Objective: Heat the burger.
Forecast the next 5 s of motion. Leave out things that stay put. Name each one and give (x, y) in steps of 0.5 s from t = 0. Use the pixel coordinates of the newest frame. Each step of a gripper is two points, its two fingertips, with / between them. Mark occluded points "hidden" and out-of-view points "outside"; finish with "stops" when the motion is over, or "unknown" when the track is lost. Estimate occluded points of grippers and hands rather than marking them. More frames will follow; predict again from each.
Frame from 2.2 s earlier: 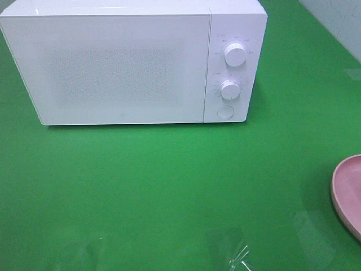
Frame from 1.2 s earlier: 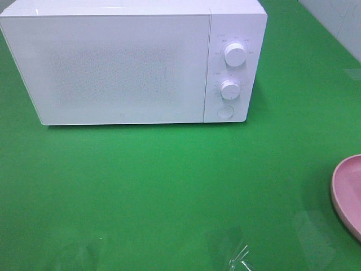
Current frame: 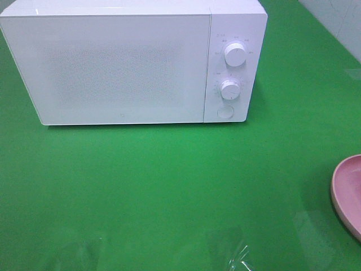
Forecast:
black robot gripper: outside outside outside (331, 80)/(335, 80) (298, 101)/(303, 101) (274, 118)/(278, 118) (262, 125)/(266, 125) (250, 121)/(254, 121) (241, 112)/(245, 113) (240, 114)/(244, 116) (239, 116)/(242, 119)

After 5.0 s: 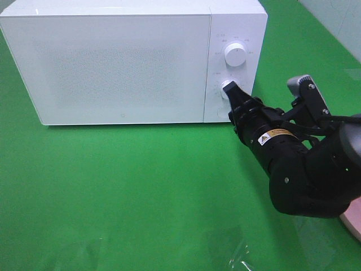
white microwave door: (115, 70) (115, 70) (115, 70) (115, 70) (115, 70) (115, 70) (115, 70) (112, 76) (93, 98) (52, 125) (33, 133)
black robot gripper: (239, 116)/(242, 119) (237, 120)/(237, 125) (230, 122)/(231, 126) (227, 115)/(228, 119) (227, 113)/(227, 117) (226, 112)/(226, 115) (224, 110)/(225, 114) (223, 110)/(223, 113) (223, 110)/(223, 113) (223, 110)/(224, 114) (236, 115)/(236, 119)

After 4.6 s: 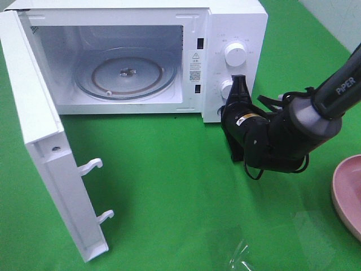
white microwave door: (43, 129) (30, 134) stops
black robot gripper: (223, 110)/(224, 114) (239, 116)/(239, 120) (250, 125)/(252, 129) (249, 140)/(250, 145) (267, 175)/(276, 178) (288, 206)/(305, 205) (301, 198)/(321, 196) (314, 190)/(336, 188) (322, 189)/(347, 185) (316, 210)/(343, 201) (316, 220)/(349, 207)

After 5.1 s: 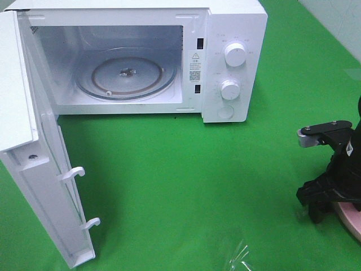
pink plate: (360, 200) (360, 198) (360, 191) hidden hidden hidden hidden hidden (346, 172) (316, 163) (286, 153)
burger: hidden hidden hidden hidden hidden hidden hidden hidden (349, 147) (310, 135) (272, 122)
black robot gripper: (316, 221)/(351, 208) (336, 216)/(345, 211) (347, 214)/(354, 209) (353, 208)/(357, 203) (359, 203)/(360, 198) (360, 203)/(360, 197) (357, 207)/(357, 200) (351, 212)/(351, 204) (344, 217)/(345, 208) (317, 209)/(319, 197) (290, 200)/(292, 187)

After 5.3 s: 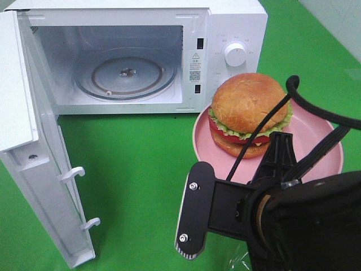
pink plate: (268, 148) (223, 153) (210, 143) (207, 141) (201, 143) (192, 137) (178, 118) (163, 110) (147, 104) (133, 95) (126, 86)
burger: (249, 115) (202, 125) (185, 120) (182, 121) (175, 125) (168, 118) (158, 98) (143, 90) (127, 85) (113, 77) (110, 67)
black robot gripper: (274, 195)/(276, 181) (240, 195)/(241, 181) (232, 180)/(234, 167) (234, 169)/(235, 158) (233, 167)/(235, 156) (226, 157)/(228, 147) (214, 137)/(215, 126) (195, 128)/(197, 118) (176, 120)/(178, 111) (157, 110)/(159, 101) (145, 99)/(146, 90)

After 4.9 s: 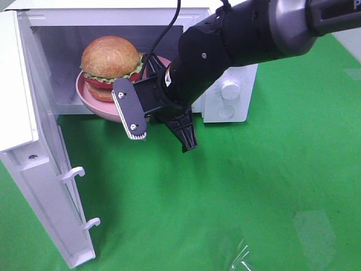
pink plate: (128, 88) (120, 80) (123, 77) (128, 66) (128, 68) (127, 71) stops
burger: (111, 69) (105, 62) (109, 58) (116, 49) (116, 51) (116, 54) stops
black robot gripper: (147, 100)/(148, 92) (136, 92)/(138, 84) (135, 89)/(137, 82) (142, 81)/(143, 73) (142, 83)/(143, 75) (141, 89)/(143, 76) (141, 97)/(142, 74) (141, 104)/(142, 73) (152, 116)/(155, 77) (167, 130)/(172, 84) (178, 142)/(185, 89)

